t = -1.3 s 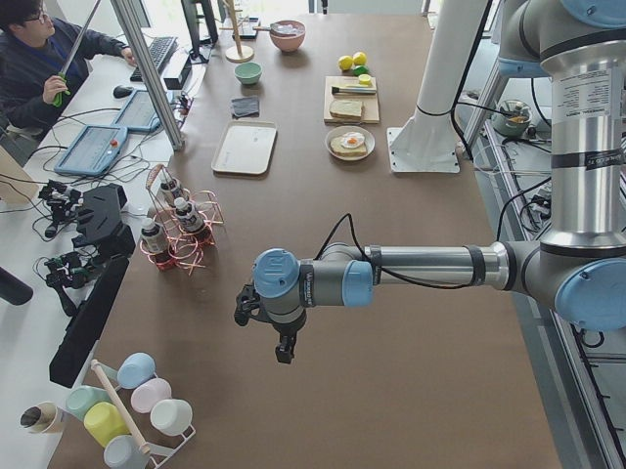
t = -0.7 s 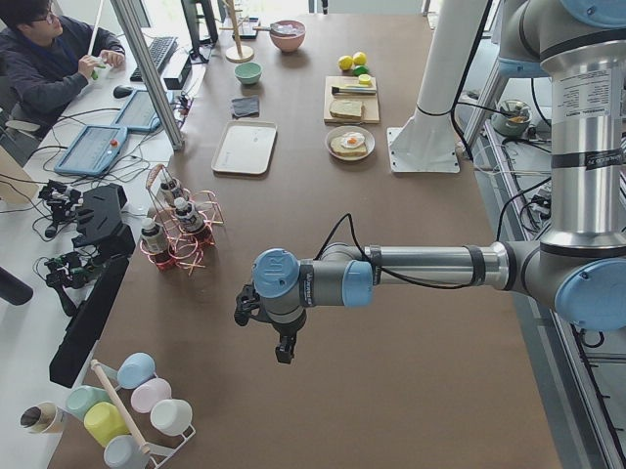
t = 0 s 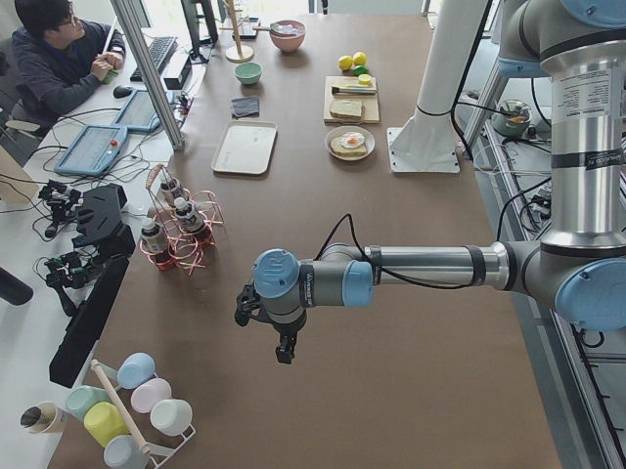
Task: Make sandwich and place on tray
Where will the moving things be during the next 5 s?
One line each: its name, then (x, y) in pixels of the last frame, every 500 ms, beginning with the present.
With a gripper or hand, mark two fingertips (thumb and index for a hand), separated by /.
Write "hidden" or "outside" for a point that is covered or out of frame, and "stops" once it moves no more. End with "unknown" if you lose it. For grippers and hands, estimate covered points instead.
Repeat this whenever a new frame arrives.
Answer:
hand (person's left) on the right: (105, 56)/(99, 58) (109, 55)/(104, 57) (113, 53)/(108, 55) (115, 53)/(111, 54) (114, 53)/(110, 54) (113, 54)/(109, 56) stops
robot's left gripper: (291, 355)/(299, 320) (290, 355)/(298, 320) (288, 353)/(297, 319) (288, 353)/(296, 318) (286, 349)/(295, 315) (270, 329)/(281, 295) (244, 307)/(260, 276) (227, 273)/(245, 244) (240, 232)/(254, 205) (265, 208)/(270, 182) (284, 181)/(286, 157)
robot's right gripper: (326, 15)/(324, 7) (326, 16)/(324, 8) (325, 17)/(324, 10) (325, 17)/(324, 9) (322, 17)/(324, 9) (316, 15)/(316, 9) (312, 14)/(311, 8) (311, 22)/(308, 15) (306, 36)/(302, 30) (308, 63)/(307, 56) (326, 85)/(327, 78)

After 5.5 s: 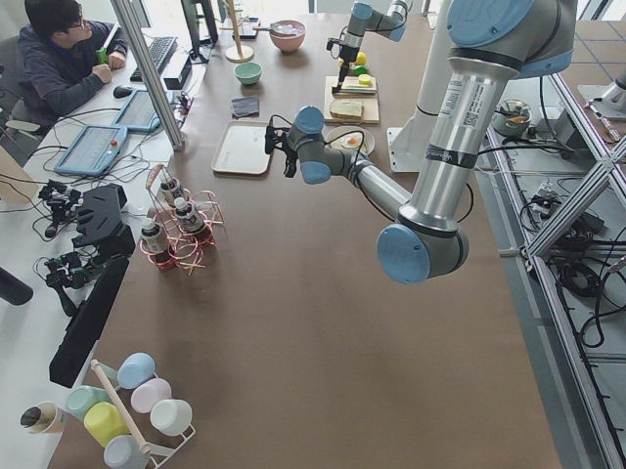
plain bread slice: (346, 108) (346, 108) (346, 108) (346, 108) (346, 108) (346, 108) (344, 104) (346, 110) (351, 130) (350, 136) (349, 138)
robot's right gripper: (341, 93)/(343, 88) (352, 100)/(353, 97) (356, 103)/(357, 100) (357, 106)/(358, 102) (358, 106)/(359, 104) (357, 103)/(357, 103) (354, 94)/(354, 93) (357, 100)/(357, 100) (362, 120)/(362, 120) (360, 129)/(360, 128) (359, 129)/(359, 129)

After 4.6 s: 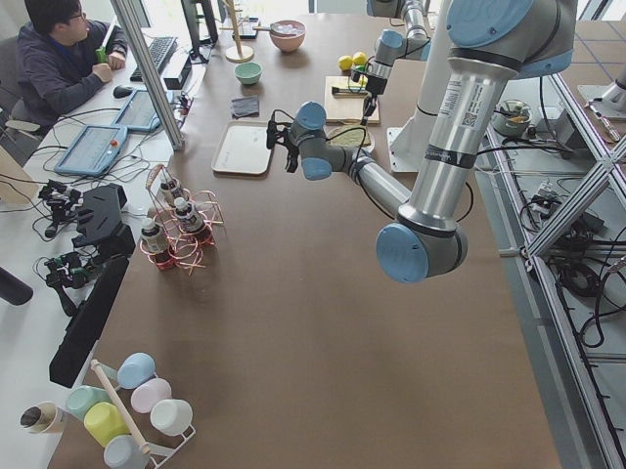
robot's left gripper: (287, 168)/(289, 145) (289, 168)/(291, 145) (290, 168)/(292, 145) (294, 167)/(296, 145) (307, 169)/(308, 147) (327, 171)/(327, 151) (339, 169)/(339, 153) (350, 168)/(350, 154) (352, 161)/(352, 156) stops
robot's right gripper: (360, 129)/(359, 129) (359, 129)/(359, 129) (359, 129)/(358, 127) (334, 112)/(334, 106) (304, 78)/(304, 69) (291, 37)/(290, 28) (294, 20)/(292, 11) stops

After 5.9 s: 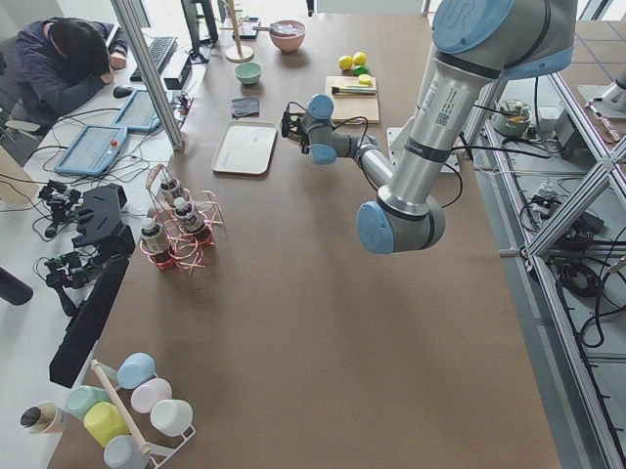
plain bread slice: (305, 129) (272, 130) (257, 134) (242, 139) stops
white plate with egg toast: (306, 132) (272, 133) (257, 138) (242, 143) stops
robot's left gripper: (303, 147)/(303, 146) (262, 148)/(262, 148) (240, 152)/(240, 152) (239, 155)/(240, 148) (238, 152)/(241, 134) (238, 158)/(243, 137) (243, 199)/(251, 178) (250, 268)/(261, 242) (260, 308)/(274, 279) (285, 342)/(296, 308) (295, 359)/(303, 323)
robot's right gripper: (310, 17)/(309, 8) (319, 12)/(321, 3) (323, 12)/(326, 2) (324, 12)/(328, 2) (325, 12)/(329, 2) (321, 11)/(324, 2) stops

